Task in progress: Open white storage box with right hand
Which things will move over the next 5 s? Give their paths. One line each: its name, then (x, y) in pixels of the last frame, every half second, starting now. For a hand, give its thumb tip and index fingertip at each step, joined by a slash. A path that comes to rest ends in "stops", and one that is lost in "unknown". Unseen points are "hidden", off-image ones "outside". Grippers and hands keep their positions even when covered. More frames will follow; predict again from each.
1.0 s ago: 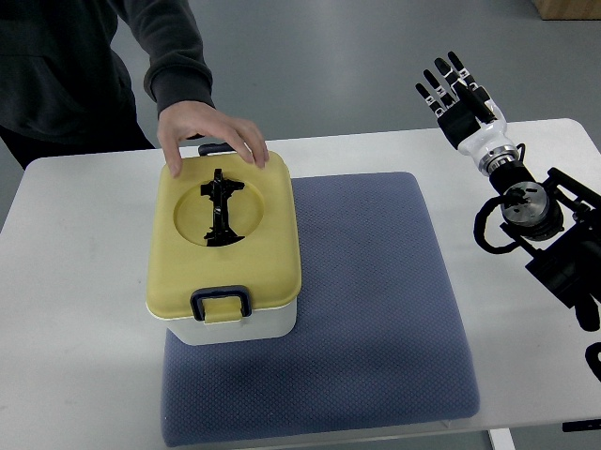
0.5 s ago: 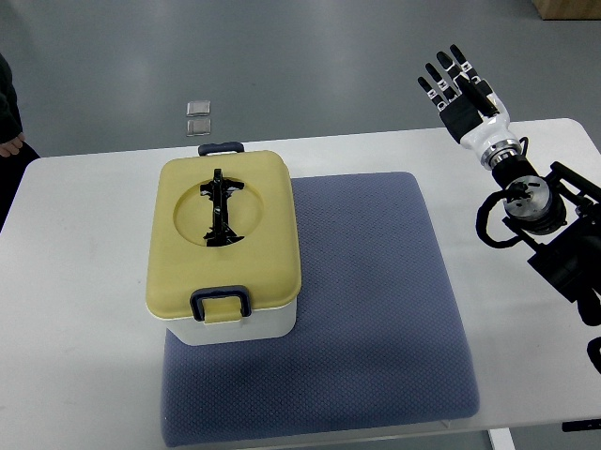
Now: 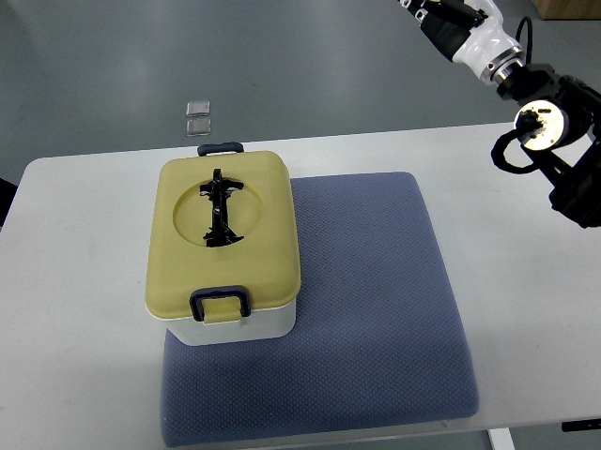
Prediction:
yellow lid with black handle: (224, 233) (224, 233) (224, 233) (224, 233) (222, 231) (219, 228) (211, 173) (319, 141) (400, 183) (397, 229) (379, 256)
right white and black robot hand: outside (303, 123)/(245, 47) (274, 167)/(202, 106) (250, 192)/(180, 130) (223, 194)/(172, 149) (192, 183)/(170, 170) (189, 114)/(170, 110) (298, 83)/(279, 78) (386, 140)/(369, 134) (392, 193)/(362, 169) (381, 227)/(335, 178)

